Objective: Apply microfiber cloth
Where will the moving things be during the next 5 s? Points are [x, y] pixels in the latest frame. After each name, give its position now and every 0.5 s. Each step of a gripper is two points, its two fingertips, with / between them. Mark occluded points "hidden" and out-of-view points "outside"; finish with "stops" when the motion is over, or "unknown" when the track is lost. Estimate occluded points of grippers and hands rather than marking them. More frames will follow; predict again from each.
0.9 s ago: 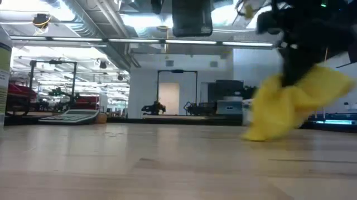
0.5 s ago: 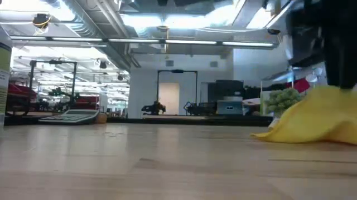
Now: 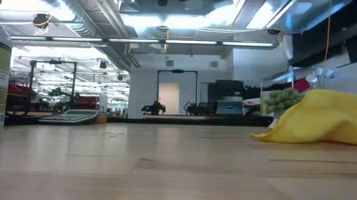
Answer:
black smartphone: hidden [187, 0] [212, 8] [237, 57] [256, 99] [253, 115] [250, 126] [248, 129] stops
left gripper: outside outside [192, 0]/[162, 12] [186, 15]/[153, 25] [181, 27]/[145, 36] [182, 27]/[145, 36] [182, 27]/[145, 36] [181, 27]/[145, 37] [172, 13]/[138, 25] [129, 11]/[100, 26] [104, 52]/[71, 63]
right gripper: outside outside outside outside [274, 108]/[281, 113] [274, 118]/[282, 122] [272, 123]/[287, 127] [279, 104]/[292, 104] [260, 62]/[280, 59] [246, 44]/[274, 55] [254, 59]/[282, 68]

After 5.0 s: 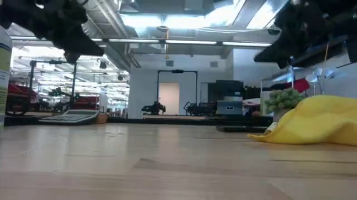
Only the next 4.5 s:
left gripper: [104, 52]/[71, 63] [99, 51]/[68, 71] [97, 49]/[68, 73] [95, 47]/[68, 74] stops
right gripper: [254, 59]/[282, 68] [272, 53]/[298, 73] [277, 53]/[300, 75] [279, 53]/[301, 76] stops

